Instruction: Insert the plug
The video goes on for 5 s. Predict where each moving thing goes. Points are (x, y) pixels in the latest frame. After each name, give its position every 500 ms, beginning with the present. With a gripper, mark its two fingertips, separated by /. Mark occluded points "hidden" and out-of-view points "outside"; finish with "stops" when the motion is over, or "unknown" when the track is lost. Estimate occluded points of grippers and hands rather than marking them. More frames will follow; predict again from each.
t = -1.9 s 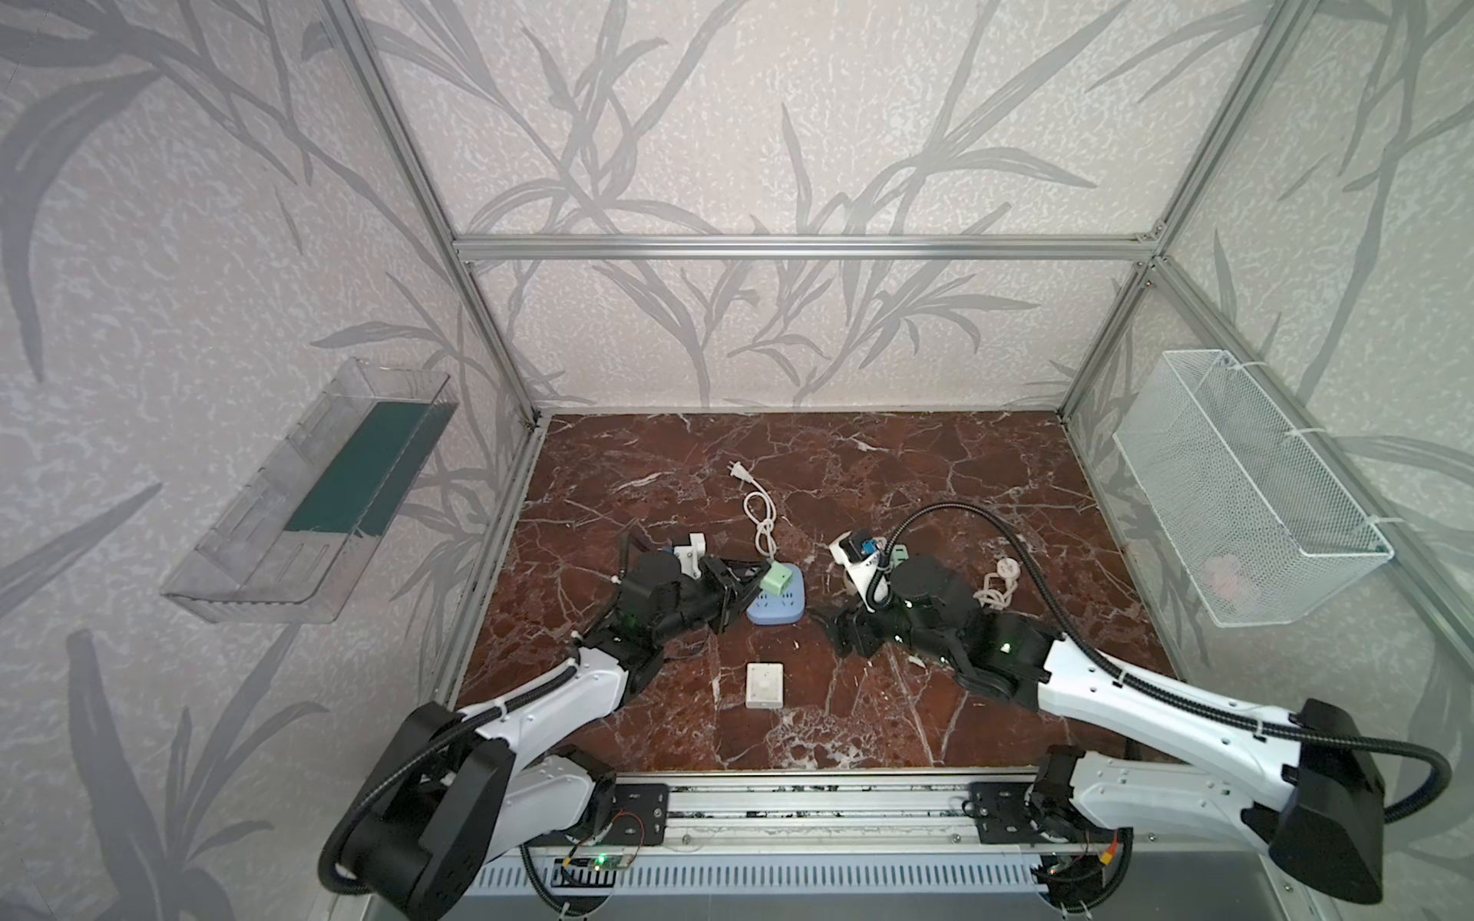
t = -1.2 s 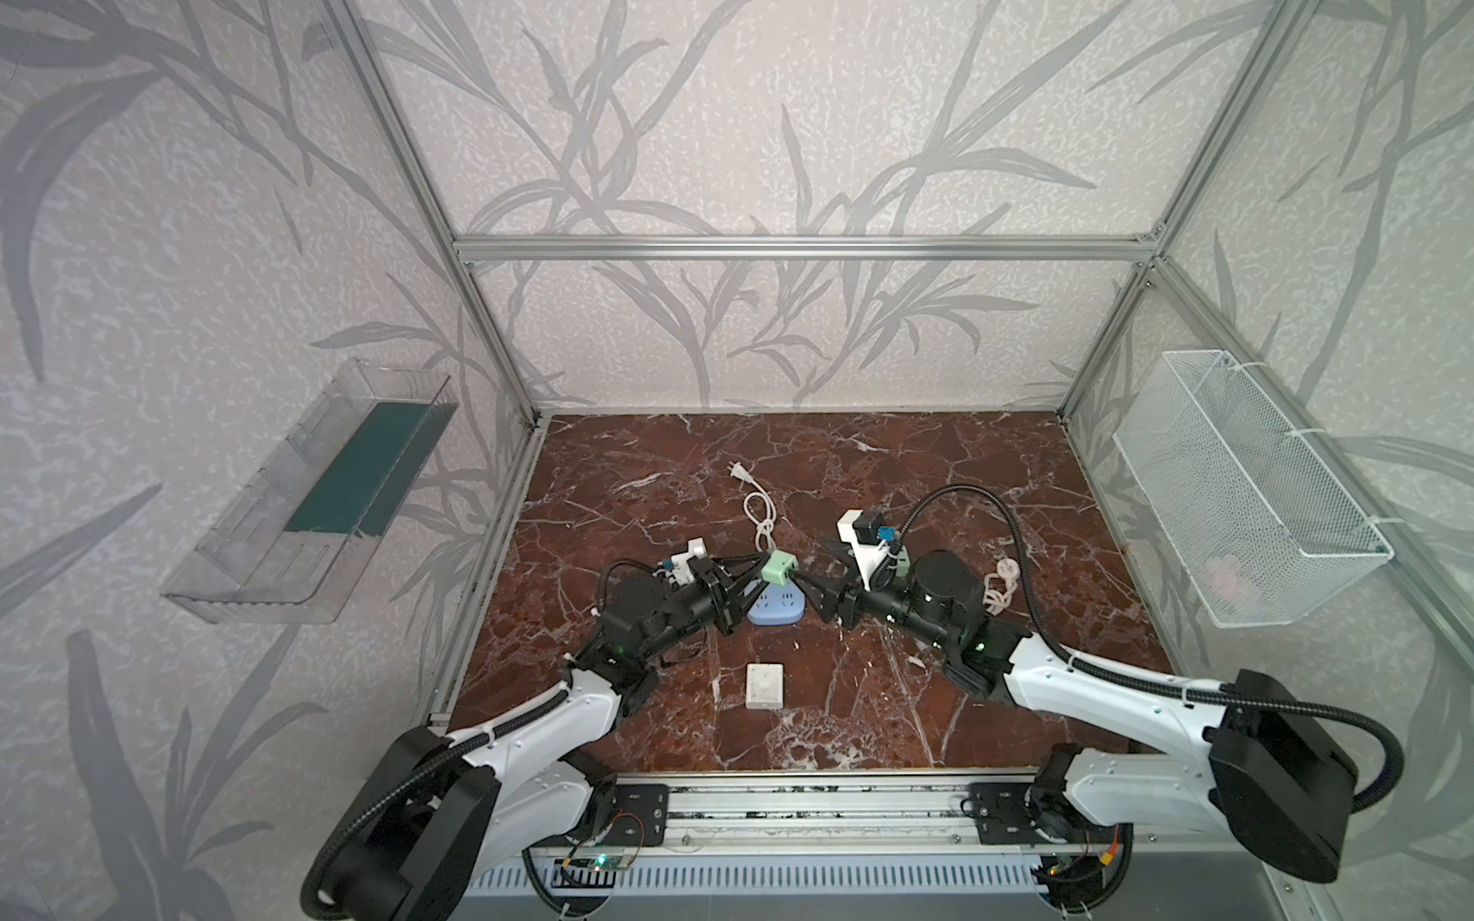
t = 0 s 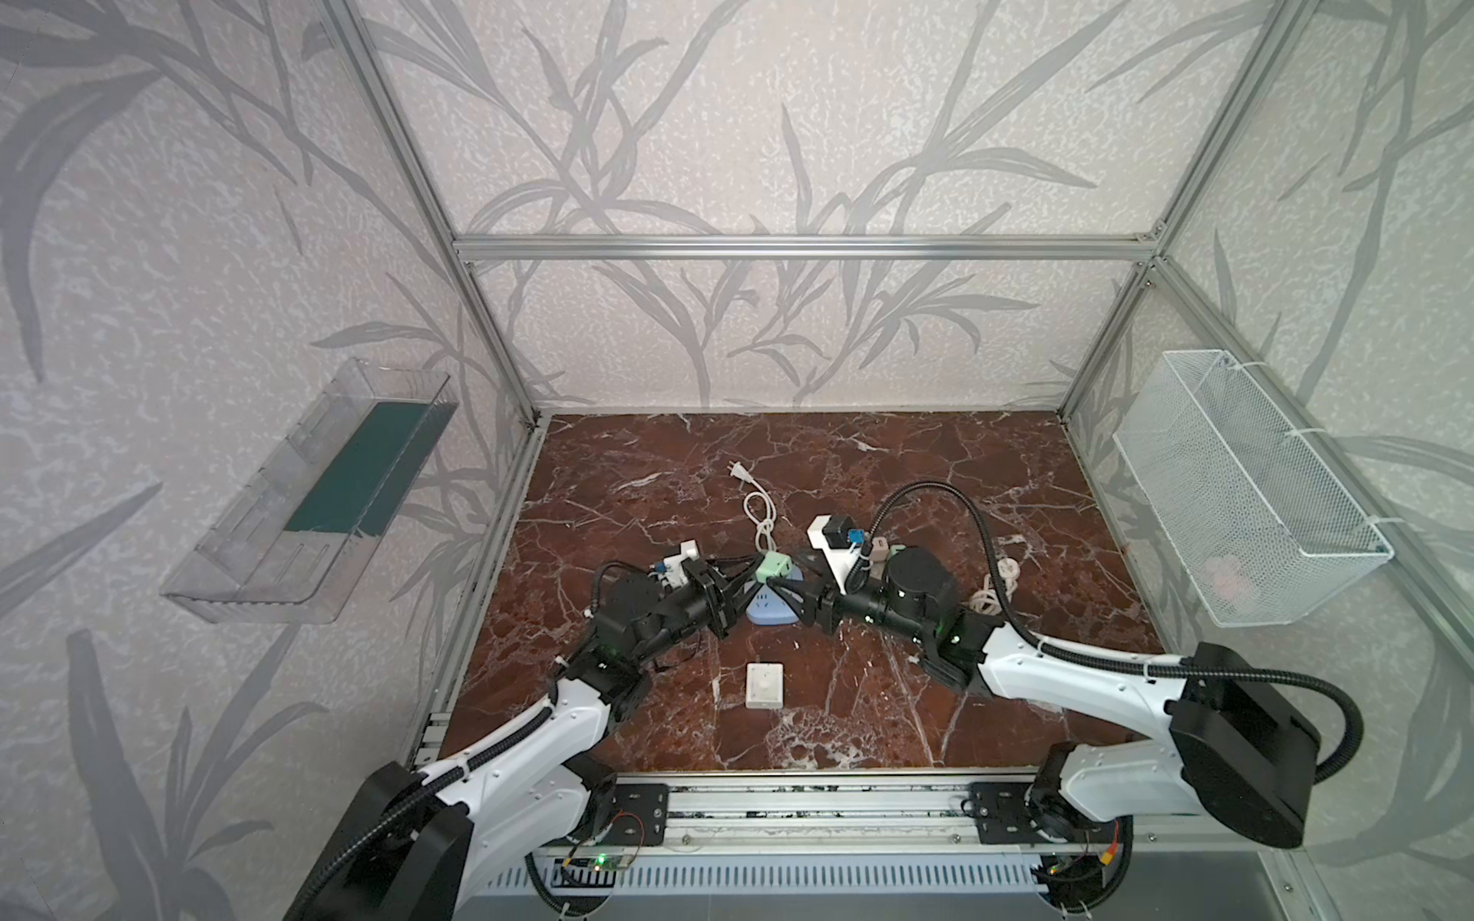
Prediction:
robot's left gripper: (765, 569)/(763, 559) (765, 567)/(763, 558) (765, 566)/(763, 556) (708, 551)/(712, 506) (622, 584)/(677, 560) (630, 637)/(686, 624) (645, 632)/(699, 621) (657, 628)/(709, 619) stops
robot's right gripper: (768, 582)/(786, 555) (765, 582)/(779, 560) (765, 579)/(778, 560) (768, 587)/(784, 571) (759, 537)/(781, 530) (760, 563)/(783, 559) (757, 564)/(780, 563) stops

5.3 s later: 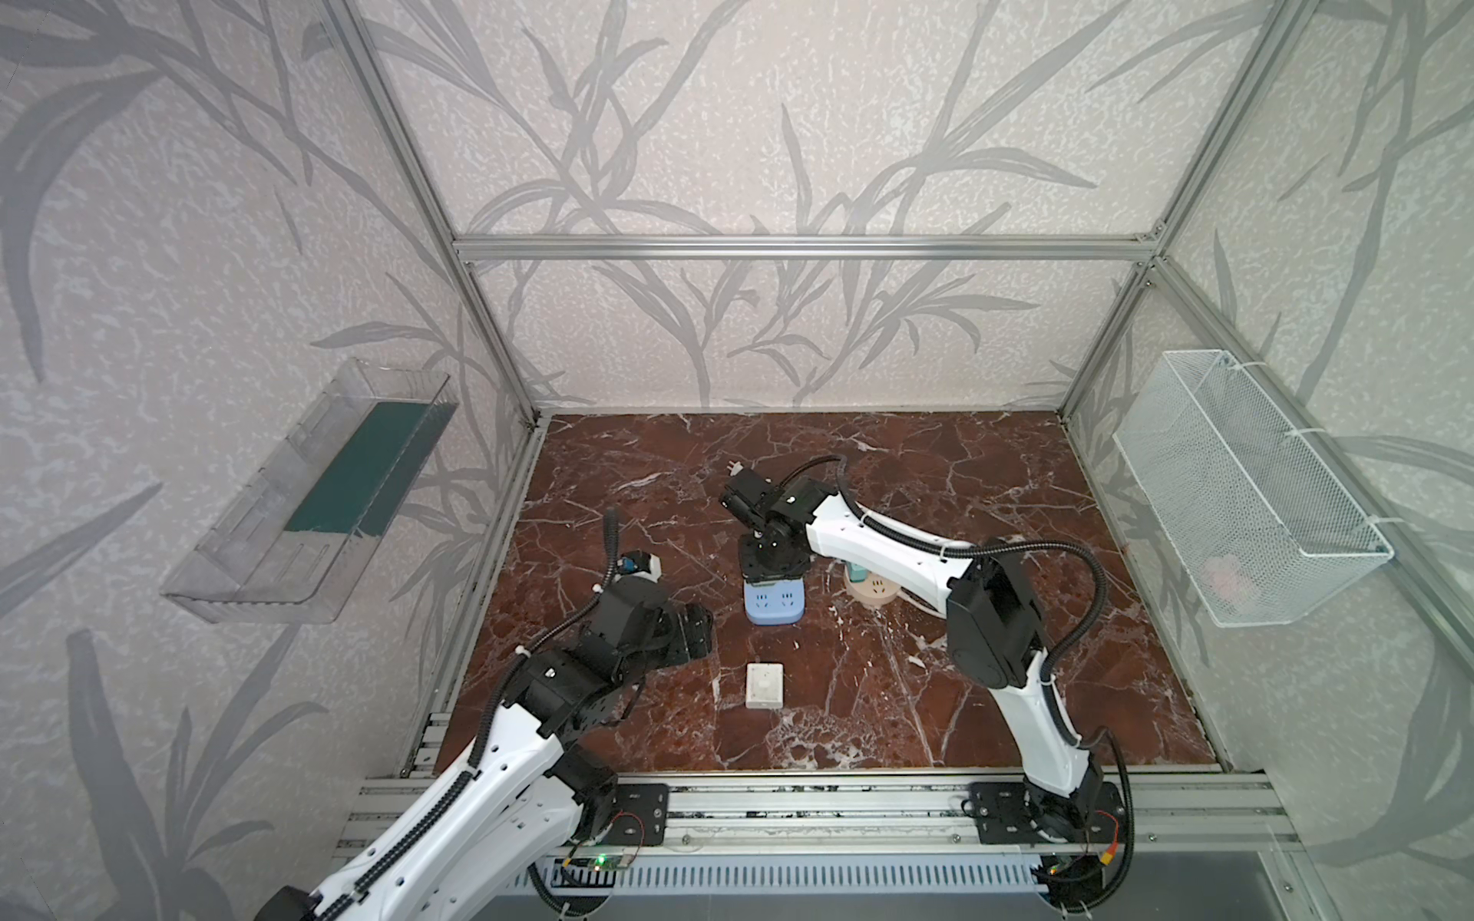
robot's right gripper: (752, 572)/(775, 570) (750, 570)/(772, 568) (744, 567)/(766, 563) (748, 574)/(769, 570) (749, 575)/(771, 572) (748, 576)/(769, 571) (743, 570)/(770, 563) (777, 604)/(815, 590) (758, 676)/(799, 660) (754, 686)/(795, 672) (743, 692)/(783, 678)

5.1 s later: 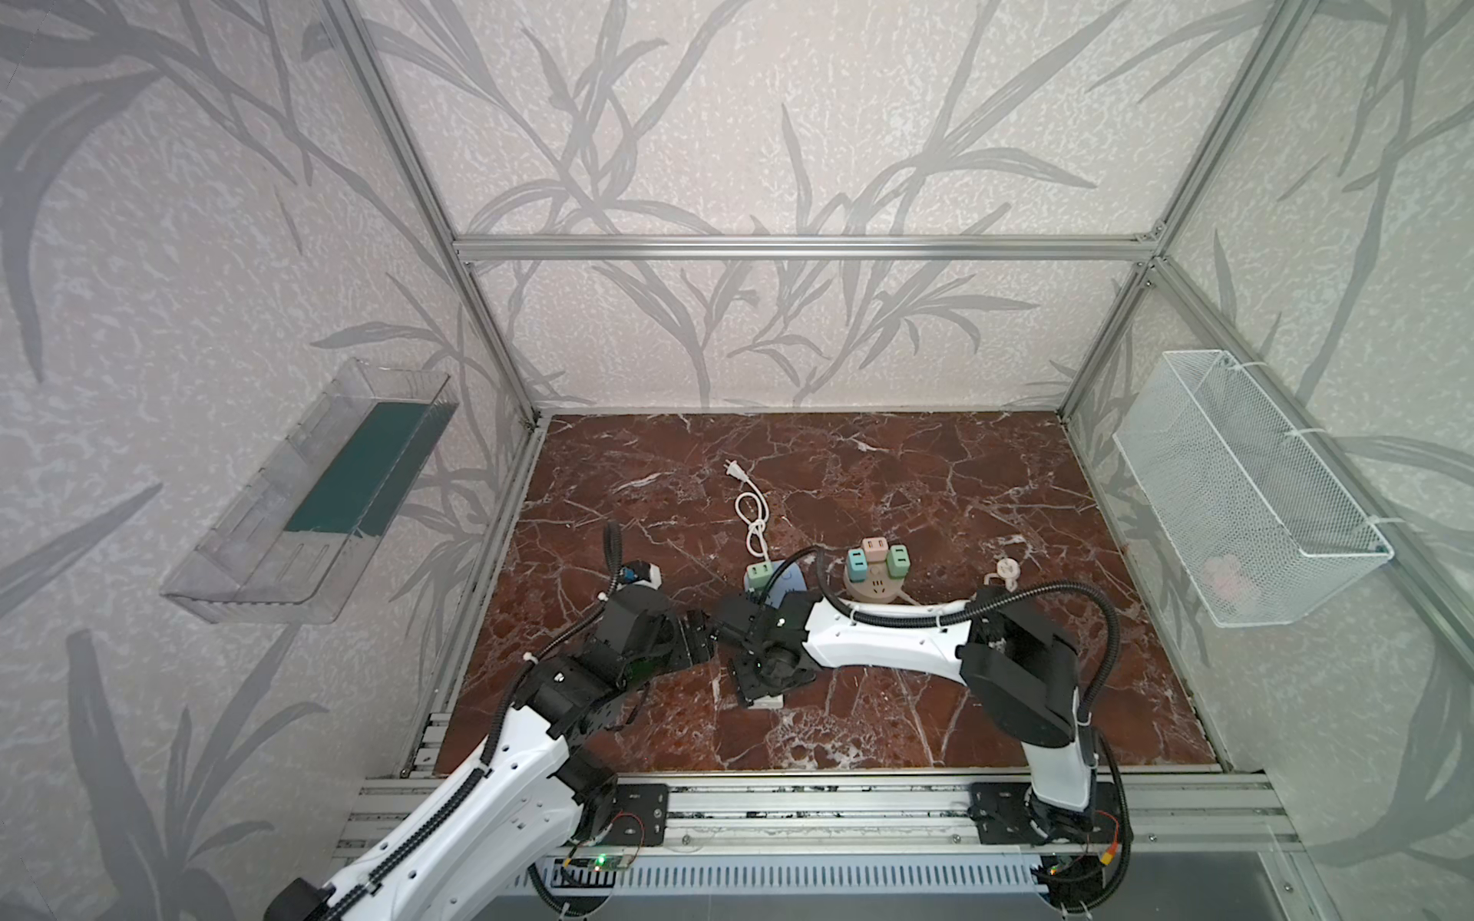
white plug adapter: (765, 684) (769, 686) (797, 650) (787, 594) (747, 570) (724, 557) (709, 557) (703, 562) (703, 569) stops
robot's left gripper: (664, 637)/(715, 624) (668, 637)/(718, 625) (683, 628)/(730, 620) (712, 609)/(749, 612) (712, 593)/(747, 594) (710, 580)/(739, 579) (709, 577)/(732, 576) (702, 579)/(719, 578) (702, 586)/(719, 587) stops
robot's right gripper: (743, 693)/(782, 679) (750, 688)/(781, 680) (789, 636)/(817, 643) (773, 572)/(793, 591) (735, 550)/(747, 576) (717, 537)/(723, 566) (702, 539)/(705, 569) (696, 542)/(699, 572) (693, 553)/(698, 583) (696, 561)/(700, 590) (702, 553)/(708, 590)

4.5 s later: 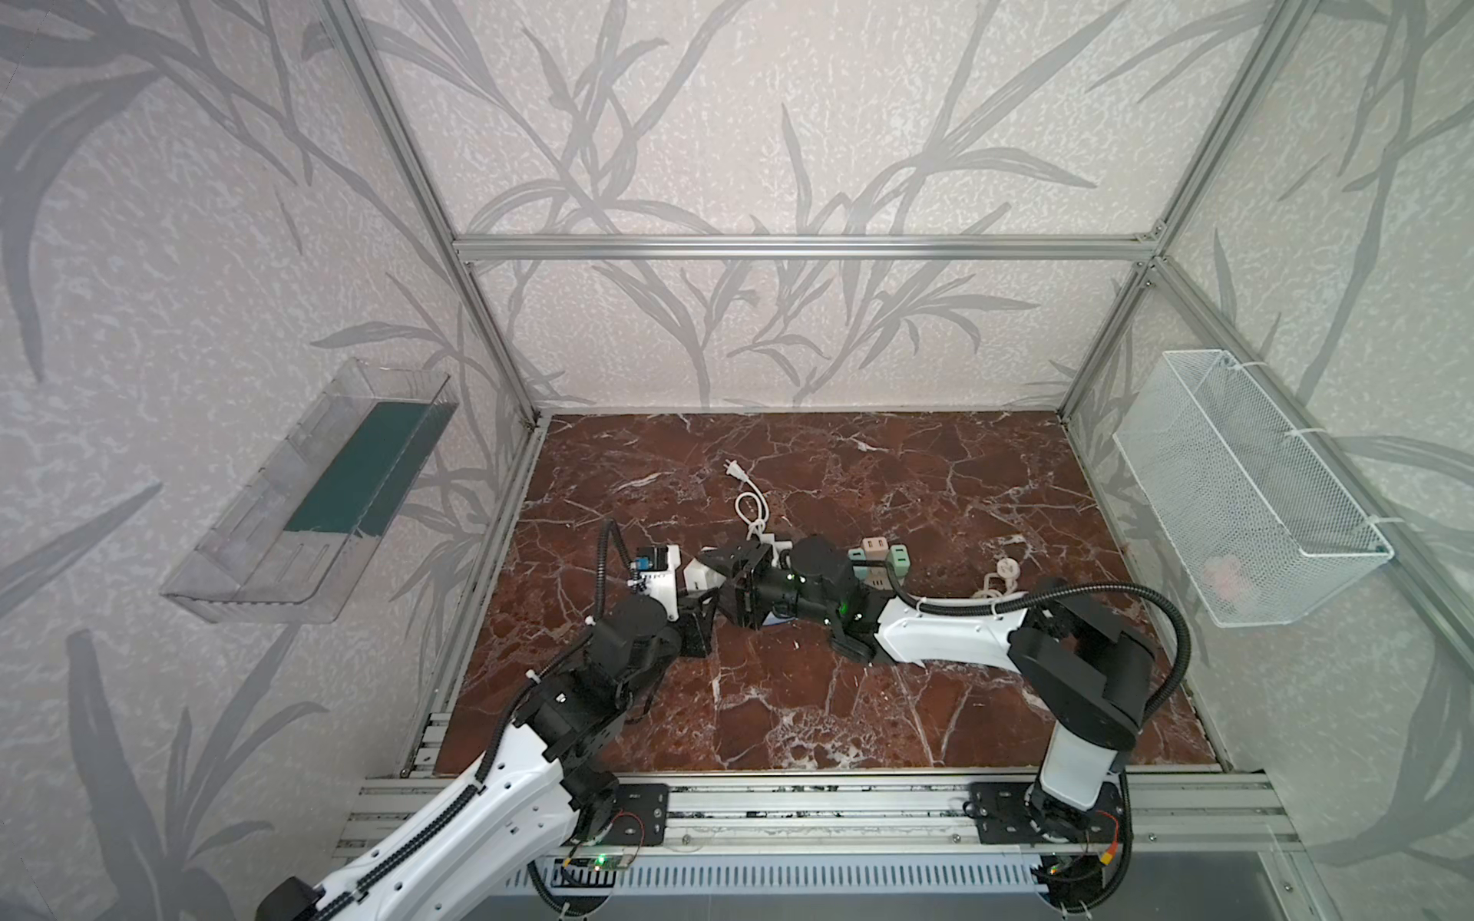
white plug adapter: (705, 576) (712, 574) (714, 553) (719, 559) (724, 573) (730, 578) (735, 580) (737, 578) (744, 578) (761, 578) (771, 583)
robot's left gripper: (705, 591)/(719, 592) (713, 587)/(726, 589) (713, 574)/(727, 575) (715, 576)/(730, 576) (718, 592)/(733, 591) (722, 597)/(736, 596) (729, 599)/(743, 599) (735, 606)/(749, 606) (741, 595)/(756, 596) (759, 578)/(774, 580) (763, 590)/(778, 592)
robot's right gripper: (696, 561)/(700, 590) (702, 553)/(708, 590) (757, 544)/(774, 576) (799, 586)/(818, 592) (811, 597)/(828, 600) (815, 595)/(831, 598) (813, 598)/(829, 600) (790, 599)/(804, 601) (824, 575)/(837, 578) (855, 573)/(869, 576) (866, 579)/(881, 582)

